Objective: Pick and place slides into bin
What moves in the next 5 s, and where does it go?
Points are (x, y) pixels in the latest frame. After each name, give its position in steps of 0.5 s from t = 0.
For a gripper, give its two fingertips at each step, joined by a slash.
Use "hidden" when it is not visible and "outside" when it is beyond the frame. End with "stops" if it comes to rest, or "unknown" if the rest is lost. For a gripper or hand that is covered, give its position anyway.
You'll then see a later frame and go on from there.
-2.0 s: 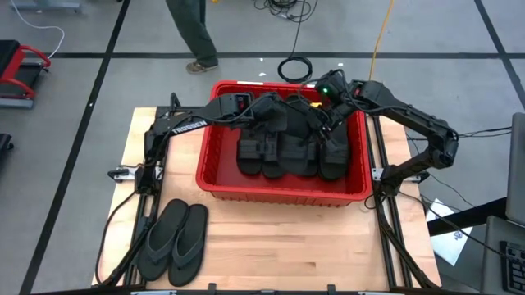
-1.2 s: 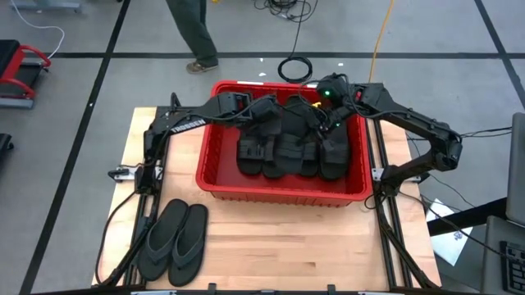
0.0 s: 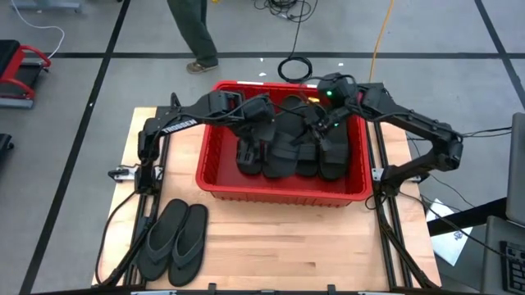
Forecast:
black slide sandal: (285, 137) (276, 139) (272, 128) (273, 143) (273, 157) (285, 159) (289, 162) (288, 166) (283, 159) (277, 148) (273, 138)
left gripper: (268, 145)/(272, 131) (259, 146)/(263, 132) (258, 147)/(262, 133) (257, 141)/(259, 127) (256, 135)/(257, 120) (258, 132)/(259, 117) (260, 133)/(261, 118) (262, 138)/(265, 123) (259, 139)/(263, 124) stops
right gripper: (294, 143)/(296, 139) (281, 144)/(284, 140) (277, 134)/(280, 130) (279, 148)/(281, 144) (281, 161)/(283, 157) (294, 164)/(297, 160) (300, 165)/(302, 161) (297, 168)/(299, 164) (291, 162)/(294, 158) (285, 150)/(287, 146) (278, 140)/(281, 136)

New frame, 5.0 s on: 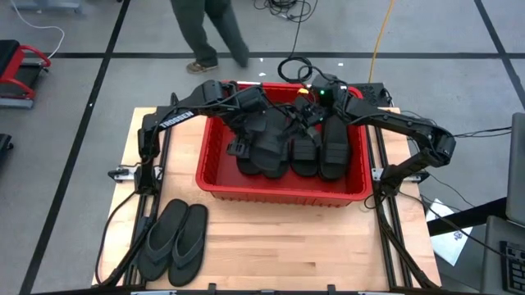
black slide sandal: (273, 138) (271, 140) (273, 150) (275, 159) (276, 157) (276, 156) (275, 155) (276, 153) (279, 152) (280, 153) (282, 157)
left gripper: (260, 143)/(264, 128) (258, 138)/(262, 124) (260, 138)/(263, 123) (263, 144)/(267, 129) (264, 143)/(267, 128) (264, 143)/(267, 128) (264, 144)/(268, 129) (267, 149)/(271, 133) (270, 151)/(274, 135) (273, 155)/(277, 138) (280, 165)/(285, 147)
right gripper: (278, 140)/(281, 136) (276, 143)/(279, 138) (280, 151)/(282, 147) (284, 161)/(286, 157) (286, 160)/(288, 156) (286, 159)/(288, 155) (285, 159)/(288, 154) (285, 156)/(288, 152) (287, 155)/(290, 150) (288, 155)/(290, 151) (290, 158)/(292, 154)

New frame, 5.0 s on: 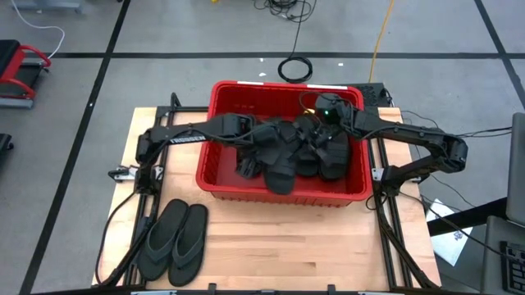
left gripper: (280, 165)/(285, 147) (276, 170)/(285, 154) (275, 167)/(284, 153) (275, 163)/(282, 152) (275, 160)/(280, 152) (275, 158)/(279, 152) (275, 158)/(279, 152) (275, 158)/(280, 150) (270, 149)/(274, 139) (264, 137)/(266, 125) (244, 127)/(245, 113)
right gripper: (290, 158)/(292, 154) (290, 159)/(293, 155) (288, 158)/(291, 154) (288, 157)/(290, 153) (288, 157)/(290, 152) (287, 154)/(288, 148) (289, 151)/(288, 142) (292, 147)/(289, 135) (295, 149)/(291, 134) (299, 152)/(295, 134) (297, 152)/(297, 137)

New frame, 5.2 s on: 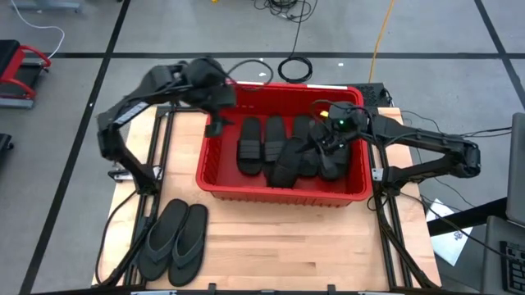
black slide sandal: (288, 162) (287, 162) (285, 161) (284, 161) (284, 161) (296, 160) (308, 159) (319, 144) (311, 144) stops
left gripper: (235, 123)/(235, 108) (232, 128)/(233, 113) (231, 129)/(232, 114) (232, 130)/(233, 115) (233, 133)/(235, 116) stops
right gripper: (296, 152)/(298, 138) (290, 160)/(290, 143) (283, 162)/(284, 144) (281, 162)/(282, 148) (283, 161)/(284, 154) (297, 159)/(297, 152) (312, 157)/(311, 151) (320, 142)/(319, 136) (311, 140)/(310, 135) (307, 139)/(305, 134) (306, 138)/(303, 134)

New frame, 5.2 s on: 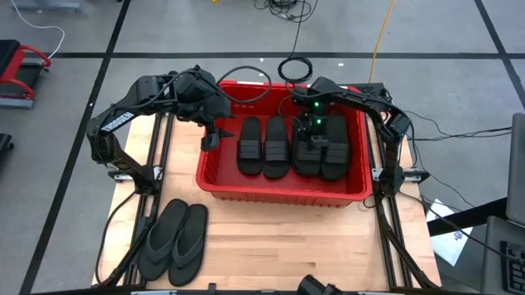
left gripper: (235, 134)/(236, 116) (235, 135)/(236, 117) (235, 137)/(236, 119) (237, 139)/(239, 120) (238, 135)/(239, 115) (197, 140)/(196, 130) (187, 202)/(191, 193) (182, 234)/(189, 221) (172, 255)/(183, 244) (178, 263)/(192, 252) (181, 257)/(193, 248)
right gripper: (306, 138)/(303, 134) (309, 137)/(298, 132) (313, 132)/(301, 126) (316, 127)/(309, 118) (313, 139)/(316, 123) (313, 166)/(312, 144) (293, 183)/(297, 173) (287, 194)/(292, 190) (289, 206)/(292, 202) stops

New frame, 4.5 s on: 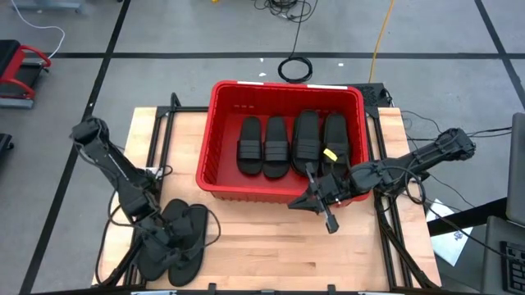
black flip-flop with white trim: (189, 245) (189, 245) (192, 245) (202, 246) (211, 247) (220, 183) (236, 166) (244, 149) (251, 141) (257, 133) (258, 129)
black flip-flop: (162, 240) (162, 240) (164, 241) (169, 243) (174, 245) stops
left gripper: (178, 263)/(192, 252) (181, 257)/(193, 248) (185, 254)/(196, 246) (194, 255)/(200, 248) (202, 255)/(204, 250) (213, 198)/(214, 193) (235, 175)/(235, 170) (247, 159)/(248, 154) (254, 151)/(255, 147) (261, 144)/(262, 140) (264, 141)/(265, 137)
right gripper: (288, 206)/(291, 202) (288, 207)/(291, 203) (288, 208)/(291, 204) (288, 210)/(292, 206) (289, 212)/(292, 208) (282, 191)/(283, 186) (269, 170)/(269, 159) (276, 166)/(276, 153) (277, 159)/(277, 149) (278, 153)/(278, 144) (275, 152)/(275, 143)

